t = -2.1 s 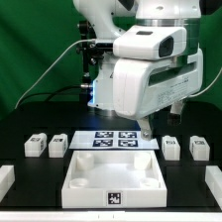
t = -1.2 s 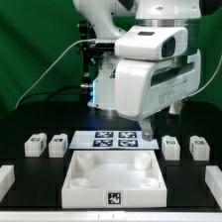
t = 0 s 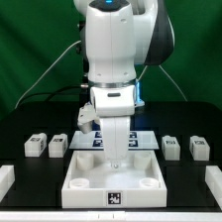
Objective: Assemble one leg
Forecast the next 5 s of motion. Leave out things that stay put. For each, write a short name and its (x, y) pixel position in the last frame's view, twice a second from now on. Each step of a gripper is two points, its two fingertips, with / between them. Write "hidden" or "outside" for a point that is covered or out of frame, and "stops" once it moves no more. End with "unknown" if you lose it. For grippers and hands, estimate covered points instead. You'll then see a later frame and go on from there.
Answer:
white square tabletop: (114, 178) (114, 178) (116, 180) (116, 180) (149, 188) (169, 192) stops
gripper: (115, 168)/(113, 153) (114, 165)/(114, 157) (114, 162)/(114, 160) (114, 162)/(114, 160) (159, 173)/(159, 171) (162, 174)/(161, 172) (163, 180)/(159, 167) (163, 183)/(158, 165) (162, 182)/(158, 164) (168, 152)/(185, 139) (167, 150)/(195, 140)

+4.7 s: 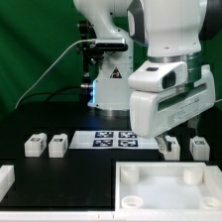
white table leg: (199, 148) (199, 148) (199, 148) (199, 148) (199, 148) (199, 148) (202, 148) (203, 148) (196, 132) (194, 119) (195, 106)
gripper: (168, 151)/(189, 139) (182, 142)/(214, 136) (186, 140)/(219, 135) (185, 136)/(215, 135) (187, 138)/(217, 136) (190, 142)/(220, 140) (199, 142)/(212, 141) (199, 141)/(212, 141) (192, 129)/(206, 127) (183, 111)/(198, 108) (179, 100)/(196, 97)

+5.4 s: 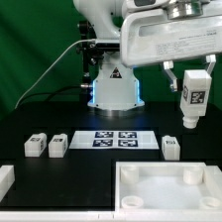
white table leg: (195, 97) (202, 120) (206, 135) (209, 146) (212, 164) (214, 173) (213, 178) (215, 181) (218, 181) stops
gripper: (182, 91)/(200, 88) (184, 103)/(204, 100) (193, 129)/(213, 126) (192, 139)/(212, 136) (199, 155)/(218, 152) (198, 164)/(217, 160) (197, 171)/(216, 168) (198, 173)/(217, 169) (190, 175)/outside (187, 176)/outside (187, 175)/outside

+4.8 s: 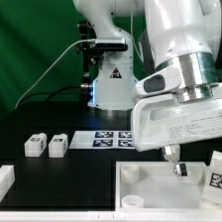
white table leg: (218, 181) (218, 181) (218, 181) (218, 181) (216, 181) (216, 181) (213, 181) (213, 182) (214, 182) stops
gripper: (187, 176)/outside (190, 159)/outside (197, 165)/outside (198, 174)/outside (209, 172)/outside (208, 171)/outside (204, 170)/outside (204, 169)/(219, 172) (212, 167)/(220, 174) (199, 162)/outside (191, 169)/outside

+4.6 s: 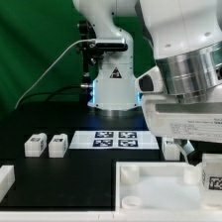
gripper: (198, 165)/outside (188, 171)/outside (192, 171)/outside (202, 169)/(220, 172) (212, 168)/(215, 175) (204, 164)/outside (193, 165)/outside (196, 177)/outside (204, 176)/outside (212, 175)/(220, 181) (210, 174)/(219, 183)

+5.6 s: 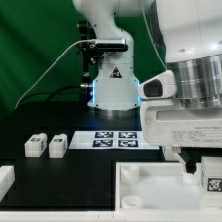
white table leg: (215, 184) (216, 184) (216, 184) (217, 184) (214, 184) (214, 185) (213, 184) (213, 184) (212, 184) (211, 184) (210, 184)
gripper: (196, 173)/outside (196, 177)/outside (202, 175)/outside (213, 173)/outside (217, 173)/outside (199, 172)/outside (186, 177)/outside (201, 177)/outside (205, 174)/(215, 182) (210, 173)/(208, 182) (209, 170)/(206, 187)

